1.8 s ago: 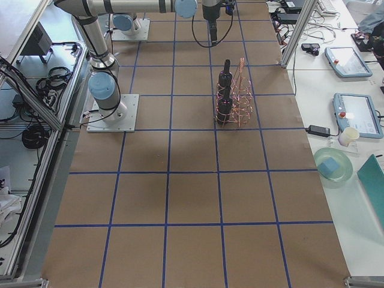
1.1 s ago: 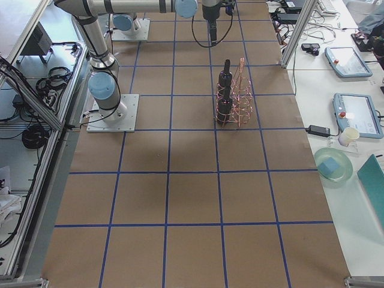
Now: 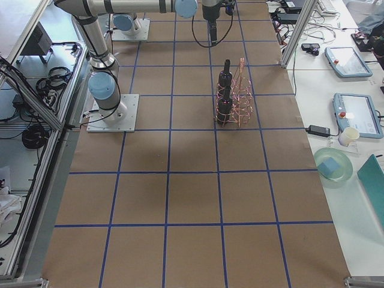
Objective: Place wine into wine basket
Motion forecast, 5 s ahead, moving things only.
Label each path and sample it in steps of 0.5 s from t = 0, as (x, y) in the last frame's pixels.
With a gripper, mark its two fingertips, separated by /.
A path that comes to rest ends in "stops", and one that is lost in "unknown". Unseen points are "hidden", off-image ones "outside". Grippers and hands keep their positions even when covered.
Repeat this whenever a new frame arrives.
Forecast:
dark wine bottle: hidden hidden hidden hidden hidden hidden hidden hidden hidden (230, 7) (221, 17)
robot's left gripper: outside outside outside outside outside outside outside outside outside outside outside/(227, 2)

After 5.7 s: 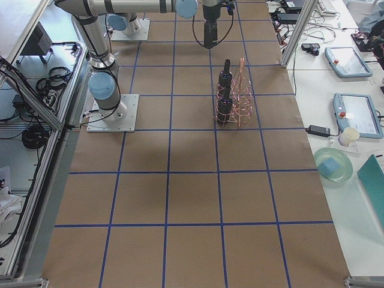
dark wine bottle: (209, 32) (207, 35) (205, 38) stops
robot's left gripper: (209, 17)/(210, 19) (204, 24)/(204, 27) (203, 24)/(203, 26) (205, 17)/(205, 24) outside/(211, 1) outside outside outside stops
robot's right gripper: (213, 35)/(215, 46) (213, 35)/(215, 46) (213, 35)/(215, 46) (213, 35)/(215, 46) (213, 35)/(215, 47) (213, 35)/(215, 46) (213, 35)/(215, 46) (215, 23)/(214, 34) (211, 9)/(209, 20) (209, 10)/(207, 20) (207, 16)/(206, 25)

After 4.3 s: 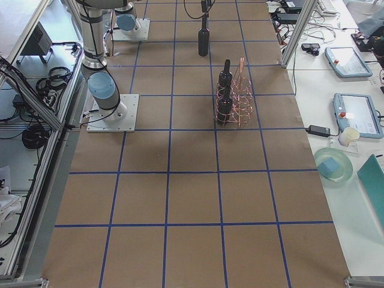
dark wine bottle: (203, 40) (203, 40) (203, 40) (203, 40) (202, 41) (202, 41) (207, 53) (212, 65) (217, 71) (223, 75) (227, 78)
robot's right gripper: (209, 9)/(206, 19) (208, 14)/(206, 23) (206, 18)/(205, 27) (205, 22)/(204, 26) (203, 21)/(203, 24) (204, 22)/(204, 25) (207, 39)/(208, 42) (214, 45)/(217, 49) (221, 50)/(224, 54) (228, 55)/(230, 60) (233, 57)/(235, 61)

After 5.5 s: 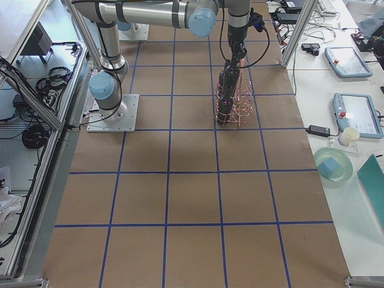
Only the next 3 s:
dark wine bottle: (231, 79) (230, 82) (229, 85) (228, 89) (227, 93) (226, 97) (226, 97)
robot's right gripper: (235, 59)/(237, 64) (234, 61)/(237, 65) (233, 67)/(236, 72) (234, 71)/(237, 76) (231, 66)/(239, 77) (225, 54)/(233, 67) (211, 39)/(214, 52)

